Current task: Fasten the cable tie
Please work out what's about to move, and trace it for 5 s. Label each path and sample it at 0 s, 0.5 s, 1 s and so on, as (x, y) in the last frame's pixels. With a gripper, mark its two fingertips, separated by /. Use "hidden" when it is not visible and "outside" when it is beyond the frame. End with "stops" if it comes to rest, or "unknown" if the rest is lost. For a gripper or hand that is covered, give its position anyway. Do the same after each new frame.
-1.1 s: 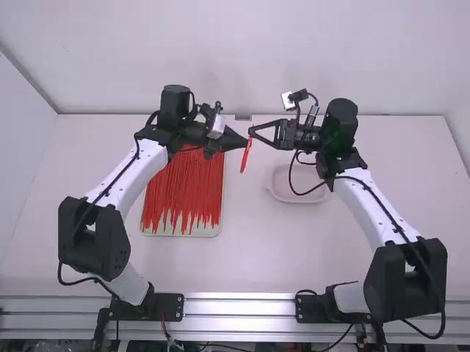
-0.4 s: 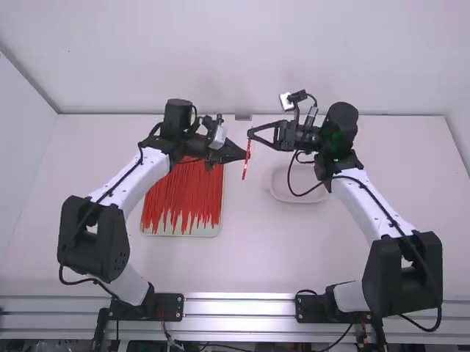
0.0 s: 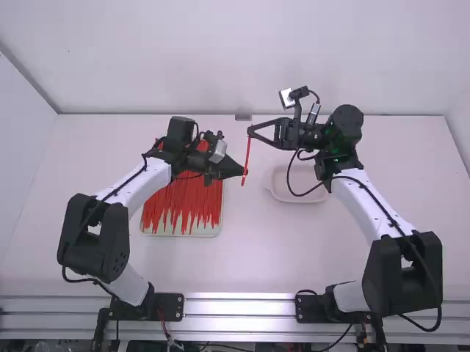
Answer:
red cable tie: (246, 161) (249, 157) (251, 134) (251, 121) (250, 118) (250, 118) (248, 115) (265, 113) (281, 126) (293, 147) (292, 157)
robot's left gripper: (247, 172)/(247, 172) (246, 180)/(246, 180) (250, 162)/(250, 162) (249, 149)/(249, 149) (250, 147)/(250, 147) (250, 147)/(250, 147) (250, 147)/(250, 147) (248, 131)/(251, 150) (243, 149)/(250, 160) (219, 152)/(229, 157) (218, 152)/(229, 158)
robot's right gripper: (249, 130)/(249, 130) (254, 126)/(254, 126) (261, 123)/(260, 122) (261, 126)/(260, 126) (248, 131)/(247, 130) (248, 131)/(247, 130) (245, 131)/(245, 131) (263, 127)/(263, 127) (280, 141)/(280, 141) (291, 159)/(291, 159) (287, 161)/(287, 161)

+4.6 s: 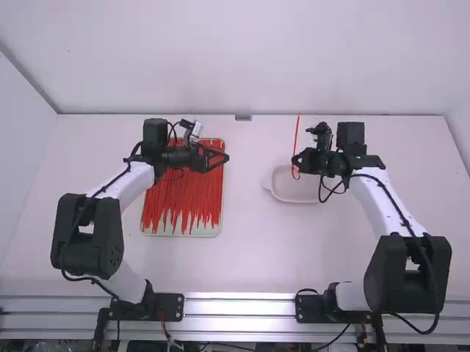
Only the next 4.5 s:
red cable tie: (295, 151) (291, 159) (287, 166) stops
robot's left gripper: (219, 153)/(229, 158) (218, 153)/(229, 158) (217, 153)/(229, 158) (206, 154)/(216, 155) (203, 151)/(214, 154) (203, 159)/(215, 167) (191, 182)/(202, 187) (179, 207)/(183, 208) (166, 220)/(166, 220) (158, 209)/(158, 209)
robot's right gripper: (292, 159)/(292, 159) (287, 165)/(287, 165) (282, 169)/(292, 171) (285, 172)/(306, 180) (281, 167)/(304, 172) (295, 167)/(317, 166) (318, 168)/(333, 168) (329, 195)/(334, 195) (328, 215)/(328, 215) (332, 207)/(332, 207)

